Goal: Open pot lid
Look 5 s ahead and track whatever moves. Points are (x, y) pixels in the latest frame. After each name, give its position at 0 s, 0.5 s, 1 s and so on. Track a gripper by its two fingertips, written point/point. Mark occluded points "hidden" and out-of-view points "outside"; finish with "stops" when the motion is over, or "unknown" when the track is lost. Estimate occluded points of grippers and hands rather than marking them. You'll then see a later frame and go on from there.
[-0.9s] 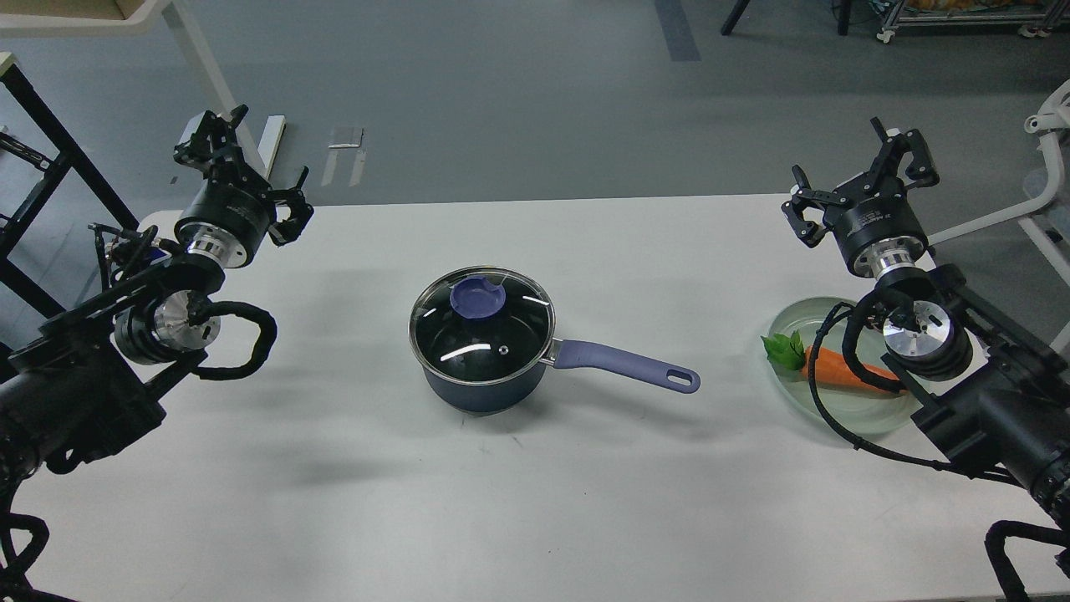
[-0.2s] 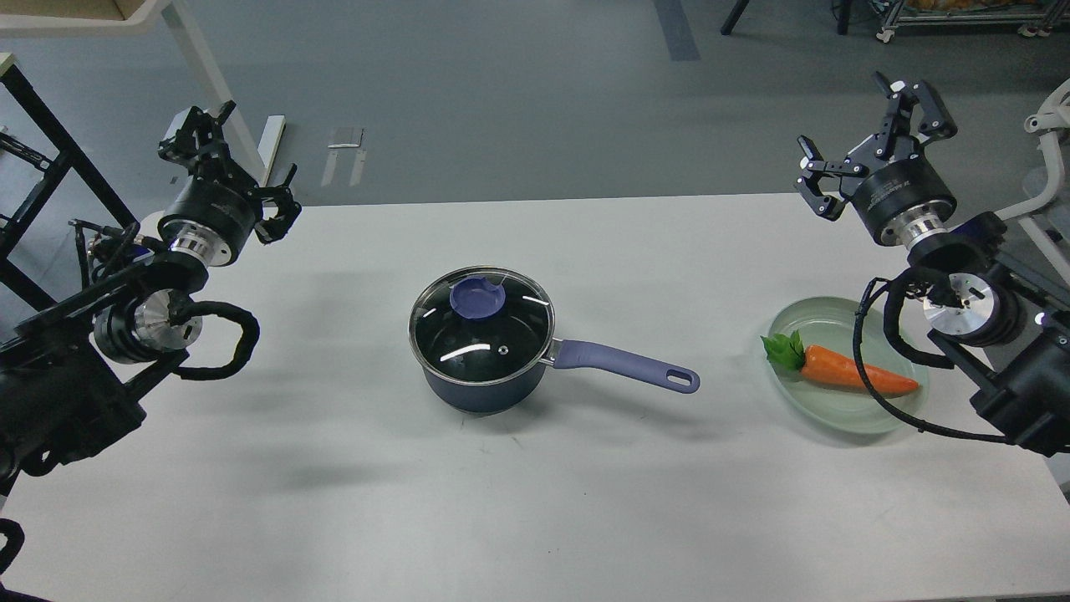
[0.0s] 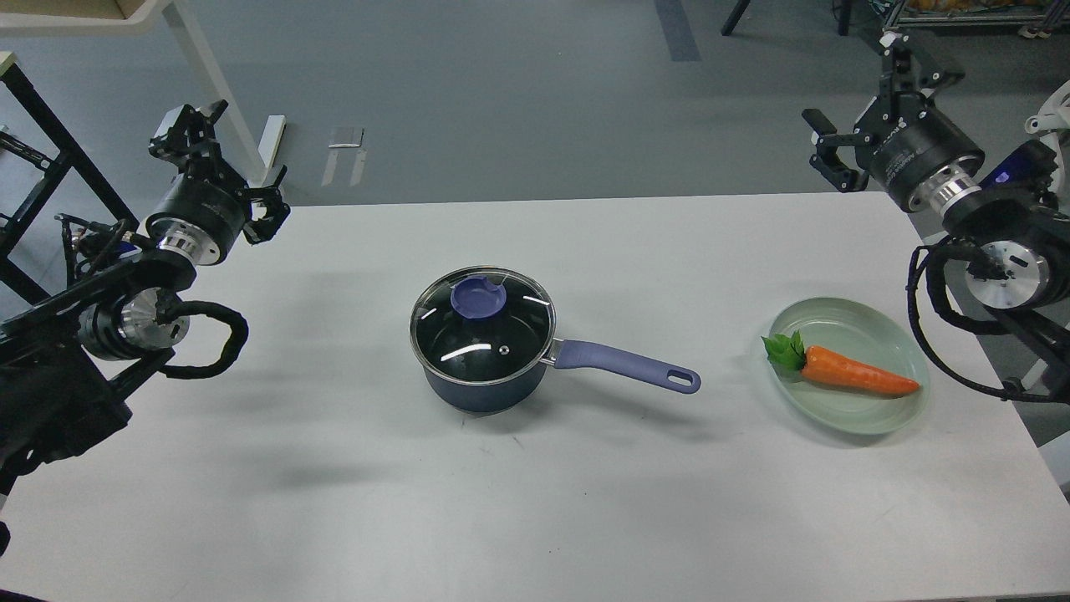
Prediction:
glass lid with blue knob: (481, 324) (481, 324) (481, 324) (483, 322) (484, 321) (486, 320) (489, 321) (493, 322) (497, 322) (467, 290) (336, 267)
robot's left gripper: (220, 103)/(276, 162) (222, 97)/(276, 159) (216, 87)/(270, 151) (214, 86)/(268, 150) (212, 83)/(266, 148) (387, 64)/(380, 121) (540, 251)/(497, 213) (520, 302)/(482, 253) (517, 314)/(496, 283) (514, 279)/(497, 259) (286, 248)/(264, 231)
robot's right gripper: (865, 25)/(814, 102) (632, 169)/(675, 181) (619, 367)/(642, 323) (613, 377)/(630, 345) (612, 369)/(618, 355) (611, 365)/(618, 351) (614, 375)/(621, 362) (615, 376)/(622, 362) (621, 376)/(628, 363) stops

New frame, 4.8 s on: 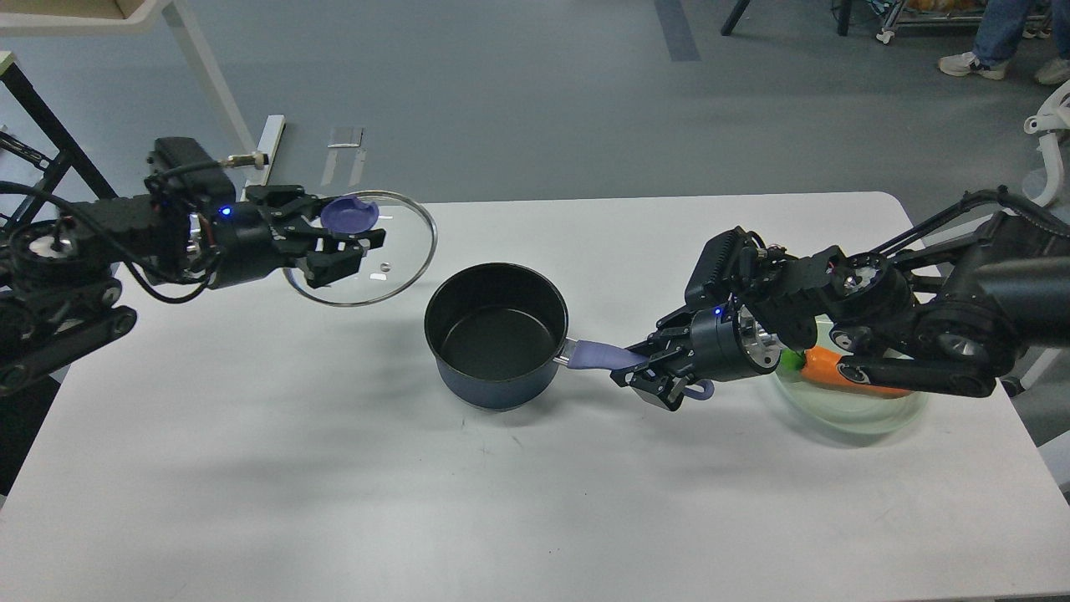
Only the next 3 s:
glass lid with blue knob: (359, 247) (293, 303) (227, 358) (221, 373) stops
robot's left gripper: (386, 227)/(367, 208) (223, 336)/(199, 321) (240, 353)/(197, 327) (233, 300)/(176, 278) (194, 69)/(169, 115) (207, 12)/(246, 84) (226, 35)/(277, 101)
robot's right gripper: (624, 376)/(631, 362) (623, 373)/(630, 359) (624, 377)/(634, 358) (614, 361)/(645, 312) (676, 73)/(724, 76) outside outside/(866, 65)

